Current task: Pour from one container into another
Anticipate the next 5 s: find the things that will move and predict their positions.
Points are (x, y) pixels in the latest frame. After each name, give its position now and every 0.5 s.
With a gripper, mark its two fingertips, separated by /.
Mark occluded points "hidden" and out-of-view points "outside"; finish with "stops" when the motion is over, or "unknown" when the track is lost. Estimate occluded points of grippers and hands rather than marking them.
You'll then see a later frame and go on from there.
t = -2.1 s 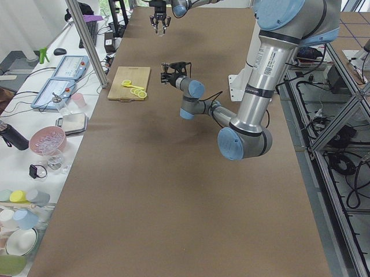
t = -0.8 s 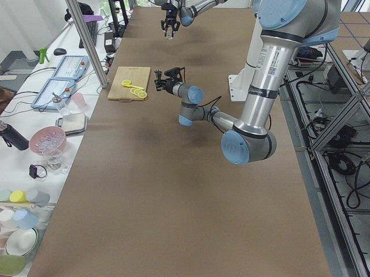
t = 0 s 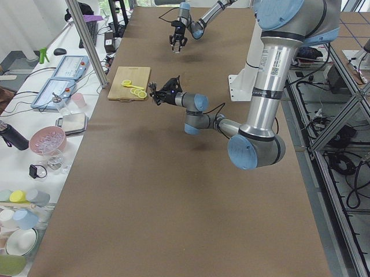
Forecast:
steel jigger: (153, 92) (149, 102) (145, 111) (145, 116) (149, 118) (152, 119) (155, 120) (157, 123) (159, 125) stops
robot's left gripper: (151, 95)/(153, 93) (147, 104)/(148, 102) (142, 114)/(142, 112) (141, 122)/(141, 119) (146, 121)/(146, 119) (151, 123)/(150, 120) (152, 124)/(152, 121) (155, 127)/(155, 125) (156, 129)/(156, 126) stops
robot's right gripper: (179, 53)/(173, 52) (177, 54)/(172, 53) (176, 55)/(171, 54) (179, 57)/(173, 55) (179, 57)/(174, 56) (180, 57)/(173, 55) (182, 56)/(171, 54) (181, 56)/(171, 54) (177, 52)/(167, 50) (173, 46)/(163, 44) (168, 42)/(158, 40)

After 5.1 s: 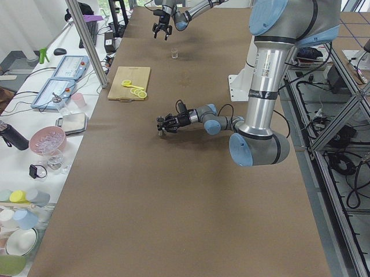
robot's left gripper: (158, 129)/(157, 127) (158, 129)/(158, 127) (159, 130)/(158, 126) (160, 130)/(159, 125) (163, 132)/(161, 121) (168, 129)/(166, 118) (173, 122)/(172, 110) (174, 115)/(172, 103) (169, 109)/(169, 97) (155, 106)/(160, 98) (144, 117)/(154, 110)
robot's right gripper: (166, 42)/(156, 40) (161, 40)/(154, 37) (162, 35)/(160, 30) (164, 24)/(165, 18) (176, 15)/(177, 9) (188, 8)/(189, 2) (193, 5)/outside (194, 9)/(194, 4) stops

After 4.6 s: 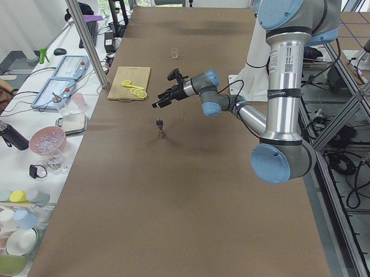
robot's left gripper: (153, 106)/(158, 98) (143, 120)/(154, 112) (144, 143)/(153, 130) (150, 160)/(154, 143) (152, 181)/(152, 163) (155, 196)/(157, 175) (158, 200)/(159, 179) (157, 203)/(158, 182) stops

